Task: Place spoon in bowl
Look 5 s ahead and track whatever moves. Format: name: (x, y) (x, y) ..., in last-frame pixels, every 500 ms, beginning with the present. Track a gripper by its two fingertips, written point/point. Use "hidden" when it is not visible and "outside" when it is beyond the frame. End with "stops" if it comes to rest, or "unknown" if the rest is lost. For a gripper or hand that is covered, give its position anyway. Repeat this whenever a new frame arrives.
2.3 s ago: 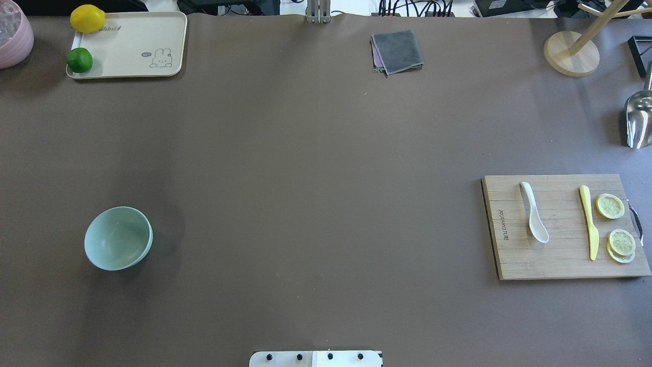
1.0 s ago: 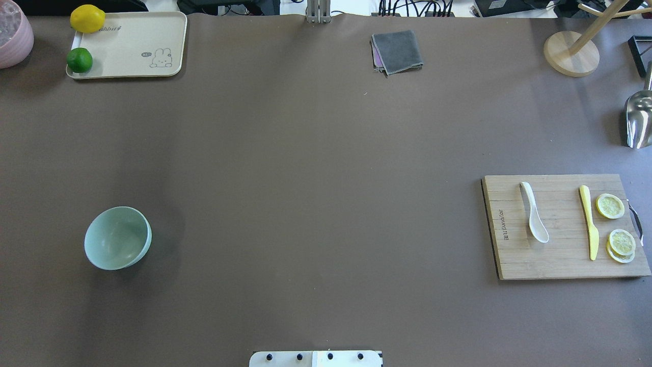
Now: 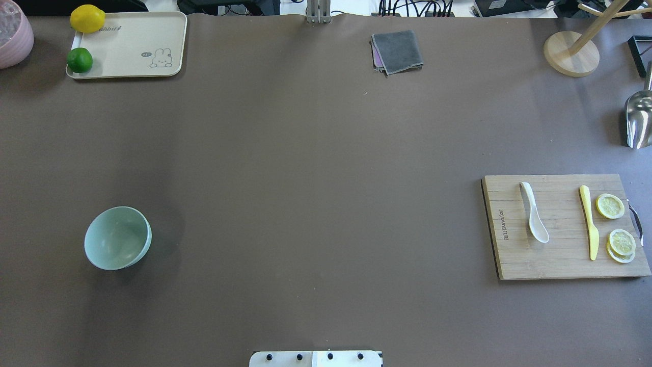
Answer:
mint green bowl: (118, 239) (118, 239) (118, 239) (118, 239) (118, 239) (121, 238) (134, 234) (148, 231) (216, 205) (283, 189) (316, 185)
robot's left gripper: outside outside outside outside (53, 209)/(93, 203) (73, 225)/(110, 223) (86, 238)/(112, 238) (107, 237)/(109, 237) (184, 205)/(186, 204) (259, 193)/(261, 192) (286, 190)/(288, 189)
robot's right gripper: outside outside outside outside outside outside outside outside (608, 151)/(648, 150) (569, 171)/(608, 169) (546, 182)/(584, 179)

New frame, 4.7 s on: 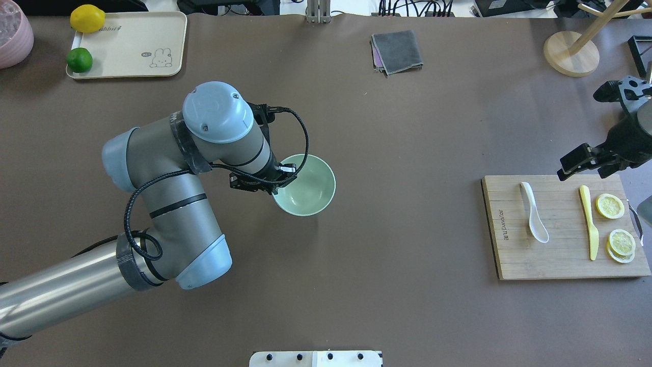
mint green bowl: (304, 186) (318, 186) (325, 188) stops
white soup spoon: (535, 214) (535, 214) (535, 214) (535, 214) (535, 214) (535, 214) (500, 203) (444, 186) (364, 181) (337, 185) (331, 186)
robot's left gripper: (272, 190)/(274, 190) (291, 190)/(293, 190) (297, 194)/(299, 194) (298, 195)/(300, 195) (298, 195)/(300, 195) (297, 195)/(300, 195) (268, 187)/(300, 184) (181, 161)/(221, 164) (108, 141)/(147, 148) (96, 138)/(135, 145) (94, 137)/(133, 145)
robot's right gripper: (560, 177)/(598, 174) (542, 185)/(579, 182) (533, 190)/(568, 187) (523, 196)/(555, 194) (516, 205)/(545, 203) (524, 207)/(531, 206) (510, 195)/(516, 195) (442, 172)/(449, 172) (355, 168)/(362, 169) (333, 168)/(340, 170) (329, 175)/(337, 177)

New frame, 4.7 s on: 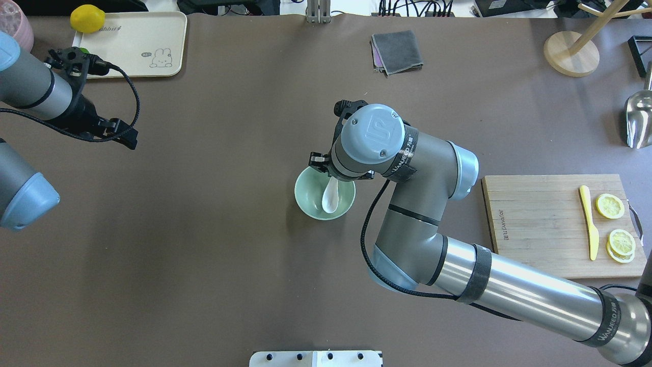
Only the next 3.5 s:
robot's left gripper: (95, 138)/(134, 145) (94, 136)/(133, 143) (57, 119)/(98, 127) outside outside outside outside outside
robot's right gripper: (330, 173)/(337, 174) (326, 171)/(346, 176) (389, 144)/(428, 151) (520, 145)/(560, 144) outside outside outside outside

